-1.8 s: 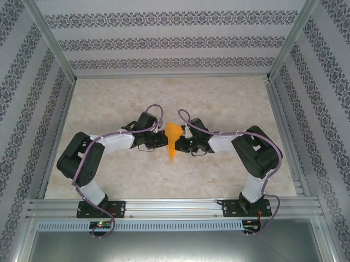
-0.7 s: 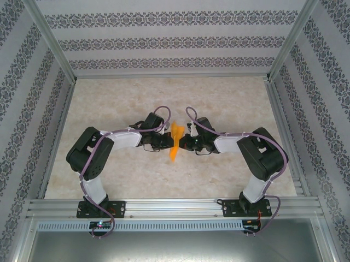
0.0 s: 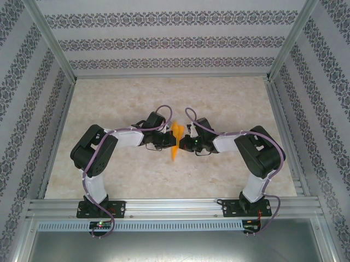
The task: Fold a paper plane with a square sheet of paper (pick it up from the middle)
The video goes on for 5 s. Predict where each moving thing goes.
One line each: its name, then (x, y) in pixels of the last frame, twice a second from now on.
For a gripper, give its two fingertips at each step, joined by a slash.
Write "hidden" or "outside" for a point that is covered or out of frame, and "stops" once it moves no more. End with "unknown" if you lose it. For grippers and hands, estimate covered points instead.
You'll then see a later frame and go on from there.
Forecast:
robot's left gripper: (176, 145)/(176, 145) (177, 144)/(178, 144) (178, 144)/(178, 144) (178, 144)/(179, 143) (178, 143)/(181, 142) (178, 143)/(180, 143) (177, 143)/(179, 143) (177, 143)/(179, 143) (177, 147)/(179, 147) (176, 149)/(179, 149) (167, 149)/(171, 149)
robot's right gripper: (179, 146)/(179, 146) (179, 146)/(179, 146) (179, 146)/(179, 146) (183, 139)/(183, 139) (186, 136)/(187, 136) (183, 135)/(183, 135) (179, 134)/(179, 134) stops

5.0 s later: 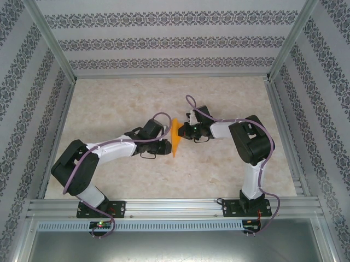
robot's left gripper: (167, 149)/(171, 150) (167, 153)/(171, 153) (170, 153)/(174, 153) (170, 149)/(174, 149) (173, 150)/(175, 150) (174, 151)/(175, 152) (174, 153)/(176, 153) (174, 153)/(178, 154) (174, 157)/(177, 158) (173, 157)/(174, 158) (167, 156)/(168, 157)

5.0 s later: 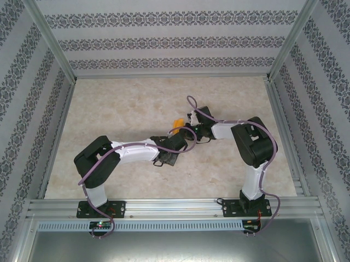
robot's left gripper: (167, 156)/(168, 157) (167, 156)/(168, 157) (167, 156)/(168, 157) (169, 156)/(170, 157) (167, 147)/(173, 150) (167, 148)/(170, 148) (170, 149)/(173, 149) stops

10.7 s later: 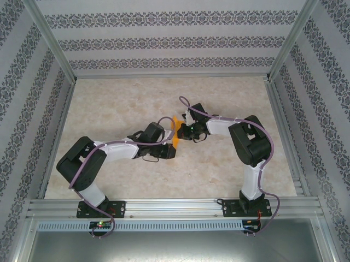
robot's left gripper: (175, 155)/(176, 155) (175, 149)/(176, 149) (175, 148)/(176, 148) (176, 147)/(177, 147) (176, 147)/(177, 148) (176, 146)/(177, 146) (173, 137)/(174, 137) (173, 132)/(174, 132) (173, 126)/(175, 125) (175, 126)/(178, 125) (176, 127)/(179, 125)
robot's right gripper: (179, 137)/(179, 137) (179, 137)/(179, 137) (179, 135)/(182, 136) (185, 133)/(185, 134) (176, 136)/(176, 136) (176, 136)/(176, 136) (176, 136)/(176, 136) (176, 135)/(176, 135) (176, 135)/(176, 135) (177, 138)/(177, 138) (177, 139)/(177, 139)

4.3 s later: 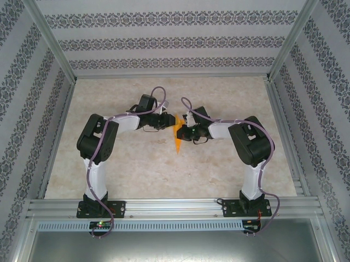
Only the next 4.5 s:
robot's right gripper: (177, 137)/(177, 137) (177, 139)/(177, 139) (177, 139)/(177, 139) (177, 139)/(178, 139) (177, 139)/(178, 139) (178, 139)/(178, 139) (180, 144)/(180, 144) (172, 142)/(172, 142) (175, 147)/(175, 147) (176, 150)/(176, 150)

